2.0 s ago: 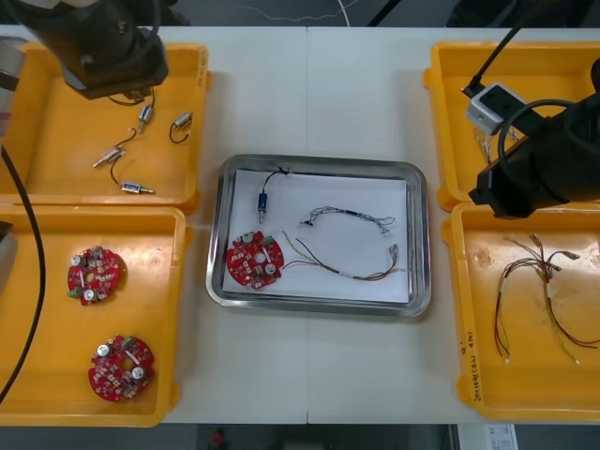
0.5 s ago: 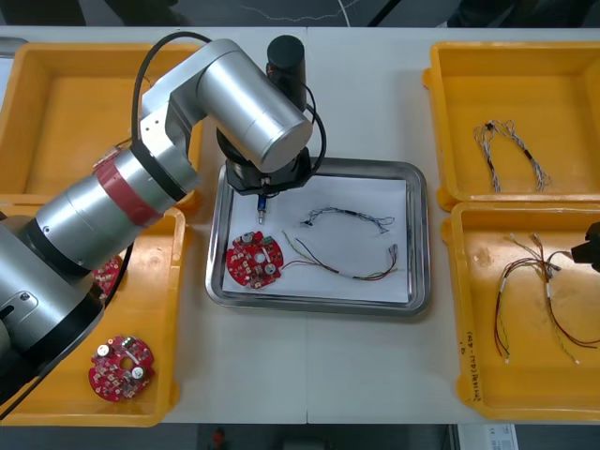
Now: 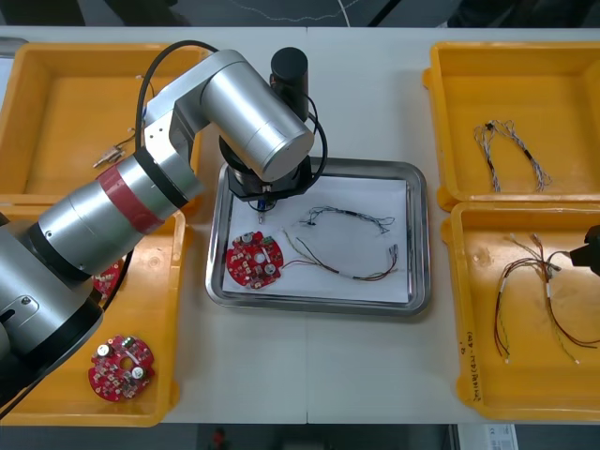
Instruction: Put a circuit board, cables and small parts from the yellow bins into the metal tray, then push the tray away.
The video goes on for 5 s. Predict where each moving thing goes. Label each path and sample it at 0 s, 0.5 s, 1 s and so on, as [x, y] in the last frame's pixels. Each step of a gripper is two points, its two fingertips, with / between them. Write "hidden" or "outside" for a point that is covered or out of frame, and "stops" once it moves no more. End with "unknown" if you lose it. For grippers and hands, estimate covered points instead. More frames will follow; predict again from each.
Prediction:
metal tray: [319, 235] [319, 235] [319, 235] [319, 235] [319, 235] [319, 235] [319, 235] [319, 235] [319, 235] [318, 233] [313, 221]
round red circuit board: [255, 260] [255, 260] [255, 260] [255, 260] [255, 260] [255, 260] [255, 260] [255, 260] [255, 260] [254, 258] [250, 248]
small blue motor with wire: [263, 200] [263, 200] [263, 200] [263, 200] [263, 200] [263, 200] [263, 200] [263, 200] [263, 200] [263, 198] [257, 189]
grey cable bundle: [348, 217] [348, 217] [348, 217] [348, 217] [348, 217] [348, 217] hidden hidden [348, 217] [347, 215] [341, 203]
red, black and yellow cable: [339, 264] [339, 264] [339, 264] [339, 264] [339, 264] [339, 264] [339, 264] [339, 264] [339, 264] [339, 262] [334, 250]
robot's left gripper: [293, 190]/[265, 194] [296, 191]/[267, 195] [260, 169]/[228, 176] [152, 185]/[119, 197] [64, 213]/[28, 222] [52, 221]/[16, 228] [50, 216]/[15, 221] [57, 221]/[22, 224] [54, 231]/[19, 234] stops
robot's right gripper: [573, 259]/outside [570, 260]/outside [557, 257]/[590, 252] [499, 245]/[525, 232] [417, 272]/[435, 246] [347, 299]/[355, 265] [324, 316]/[326, 283] [327, 325]/[328, 292] [318, 322]/[319, 290] [322, 314]/[322, 299] [318, 302]/[318, 292]

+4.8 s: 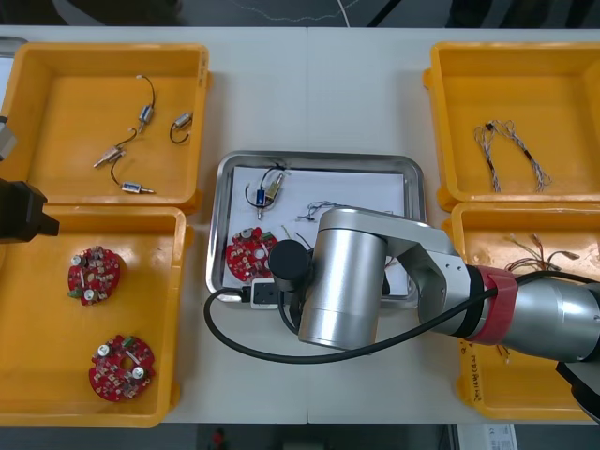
small silver motor with wire: [272, 190] [261, 173] [254, 154] [262, 128] [273, 106] [278, 91] [280, 85] stops
metal tray: [316, 230] [308, 208] [303, 186] [308, 159] [317, 139] [321, 121] [322, 115] stops
round red circuit board: [253, 255] [246, 237] [242, 217] [247, 189] [255, 164] [261, 146] [264, 140] stops
small blue motor with wire: [262, 195] [251, 179] [244, 161] [252, 135] [263, 112] [268, 95] [271, 90] stops
grey cable bundle: [345, 212] [335, 191] [328, 168] [333, 144] [341, 123] [345, 108] stops
red, black and yellow cable: [337, 259] [329, 237] [322, 214] [327, 186] [337, 165] [340, 149] [341, 143] stops
robot's right gripper: [321, 307]/[322, 297] [312, 289]/[312, 280] [312, 257]/[311, 248] [313, 228]/[313, 220] [322, 201]/[322, 194] [325, 181]/[325, 174] [325, 182]/[326, 165] [320, 183]/[323, 154] [330, 197]/[337, 166] [379, 192]/[395, 161] [487, 196]/[515, 174]

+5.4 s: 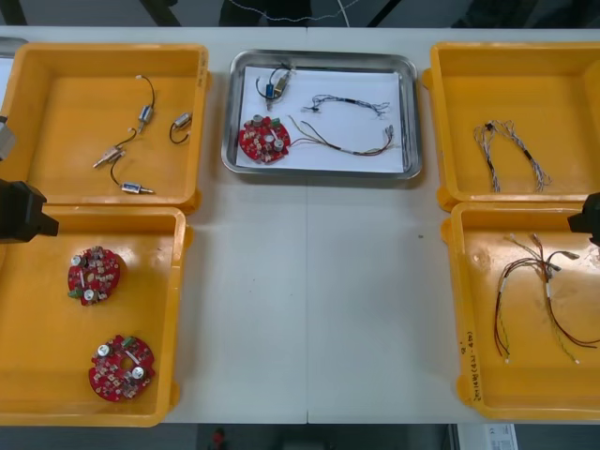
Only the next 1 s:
robot's right gripper: [570, 224]/outside [586, 249]/outside [586, 256]/outside

